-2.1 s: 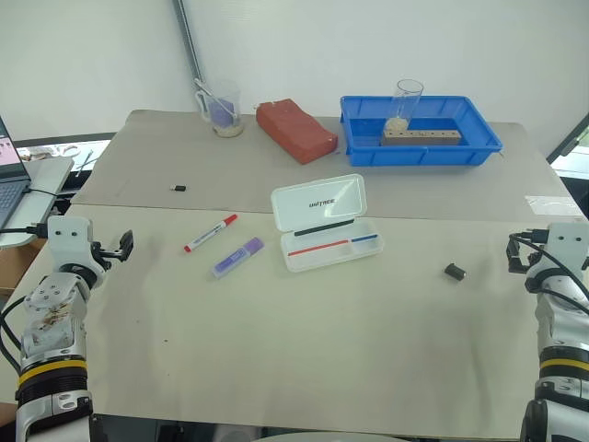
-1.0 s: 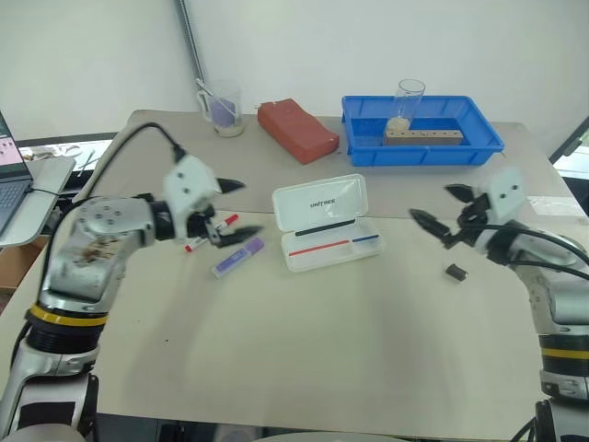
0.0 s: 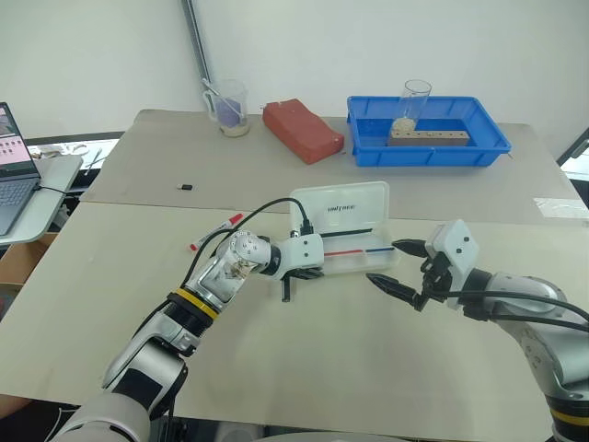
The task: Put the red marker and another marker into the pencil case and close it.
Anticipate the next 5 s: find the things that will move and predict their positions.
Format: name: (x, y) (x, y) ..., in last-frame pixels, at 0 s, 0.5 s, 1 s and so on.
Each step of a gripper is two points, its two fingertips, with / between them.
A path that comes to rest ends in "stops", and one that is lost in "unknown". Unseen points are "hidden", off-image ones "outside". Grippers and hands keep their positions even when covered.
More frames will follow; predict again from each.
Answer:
translucent white pencil case: (341, 228) (333, 246) (328, 268) stops
red and white marker: (213, 232) (213, 232) (213, 232) (213, 232) (213, 232) (213, 232) (221, 223) (245, 193) (290, 233) (310, 272) (320, 286)
left gripper: (325, 274)/(321, 263) (311, 295)/(311, 282) (300, 321)/(302, 305) (277, 299)/(272, 272) (249, 264)/(233, 241) (225, 236)/(202, 219) (221, 229)/(210, 222) (239, 202)/(231, 193) (282, 238)/(279, 217) (305, 268)/(304, 232) (283, 260)/(269, 227)
right gripper: (365, 274)/(391, 243) (360, 286)/(381, 252) (354, 302)/(369, 263) (336, 287)/(350, 247) (313, 271)/(327, 228) (291, 254)/(306, 209) (287, 244)/(307, 201) (328, 270)/(346, 230) (342, 278)/(361, 240) (344, 281)/(364, 245) (326, 276)/(343, 235)

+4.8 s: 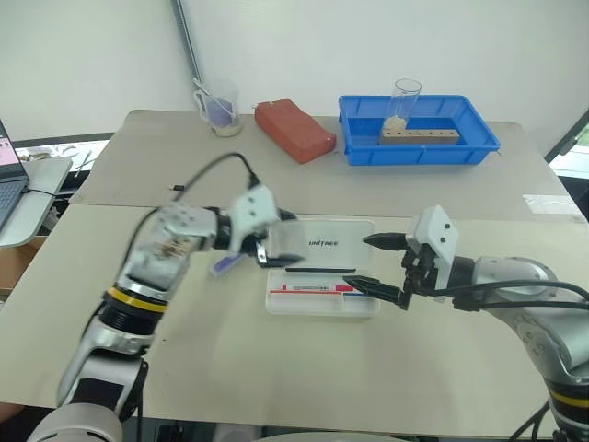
purple marker: (240, 256) (240, 256) (245, 219) (286, 242) (303, 275) (312, 297) stops
small black eraser: hidden hidden hidden hidden hidden hidden hidden (456, 272) (443, 276) (412, 286) (381, 297)
left gripper: (306, 258)/(298, 217) (249, 264)/(226, 241) (244, 233)/(228, 214) (273, 256)/(269, 236) (290, 286)/(288, 267) (300, 307)/(298, 287) (297, 318)/(297, 279) (320, 289)/(320, 234) (329, 283)/(332, 223) (318, 304)/(324, 245) (306, 324)/(316, 267)
right gripper: (342, 277)/(362, 239) (302, 275)/(315, 228) (325, 290)/(339, 246) (347, 299)/(363, 258) (348, 296)/(367, 257) (350, 298)/(369, 258) (355, 300)/(373, 260) (419, 288)/(439, 258) (435, 285)/(453, 262) (404, 294)/(415, 278) (372, 304)/(376, 294)

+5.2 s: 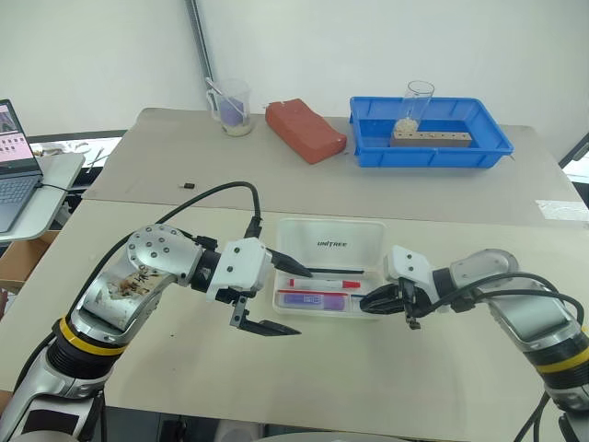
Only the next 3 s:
translucent white pencil case: (330, 268) (330, 268) (330, 268) (331, 273) (334, 292) stops
left gripper: (302, 332)/(313, 275) (289, 262)/(292, 229) (277, 197)/(271, 190) (287, 238)/(285, 231) (294, 282)/(293, 275) (281, 285)/(278, 269) (230, 251)/(210, 216)
right gripper: (360, 308)/(361, 300) (355, 281)/(366, 257) (346, 251)/(367, 210) (336, 242)/(359, 197) (349, 258)/(368, 215) (364, 276)/(381, 238) (399, 279)/(416, 243)

